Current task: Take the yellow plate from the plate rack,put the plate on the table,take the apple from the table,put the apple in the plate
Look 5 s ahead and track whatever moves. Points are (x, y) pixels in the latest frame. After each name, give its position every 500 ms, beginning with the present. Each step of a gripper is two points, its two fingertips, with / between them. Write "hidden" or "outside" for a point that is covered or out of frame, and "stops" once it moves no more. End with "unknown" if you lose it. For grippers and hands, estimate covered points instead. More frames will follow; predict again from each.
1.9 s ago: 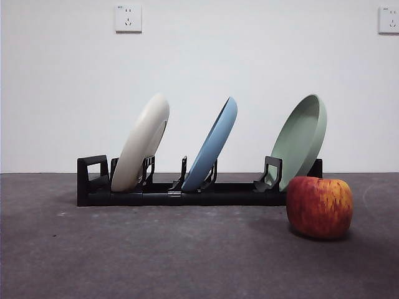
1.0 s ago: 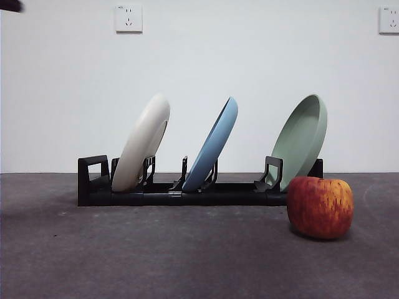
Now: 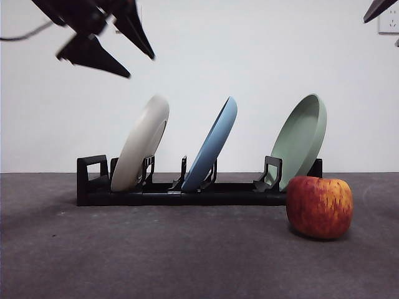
pale yellow plate: (141, 143) (141, 143) (142, 113) (123, 39) (121, 37) (149, 193) (153, 232) stops
red apple: (320, 207) (320, 207) (320, 207) (320, 207) (320, 207) (320, 207) (320, 207) (320, 207) (320, 207) (321, 196) (216, 123)
left gripper: (130, 76)/(154, 59) (149, 93)/(159, 84) (165, 72)/(166, 69) (173, 20)/(174, 17) (192, 25)/(198, 20) (203, 204)/(211, 194) (208, 107)/(248, 100) outside outside outside outside
right gripper: (365, 22)/(396, 45) (365, 22)/(396, 45) (365, 22)/(396, 45) (365, 22)/(396, 45) (365, 22)/(396, 45) (365, 22)/(396, 45) (378, 18)/(398, 39) (299, 41)/(353, 64) (279, 181)/(335, 181) (290, 200)/(343, 189) (185, 130)/(241, 125)

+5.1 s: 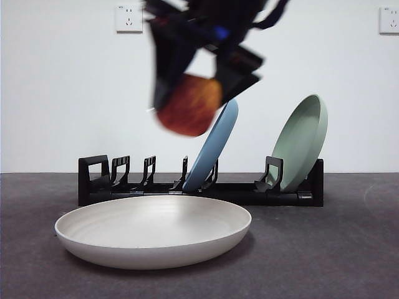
red apple: (189, 105) (155, 211) (154, 210) stops
left gripper: outside outside outside outside outside outside (17, 17)/(22, 11) (10, 34)/(14, 28) (6, 44)/(9, 37) outside outside
right gripper: (157, 111)/(214, 107) (122, 226)/(178, 209) (119, 218)/(180, 204) (112, 197)/(186, 190) (145, 45)/(209, 69) (264, 0)/(320, 3) (344, 6)/(361, 11) (374, 39)/(377, 45) (374, 56)/(377, 62) stops

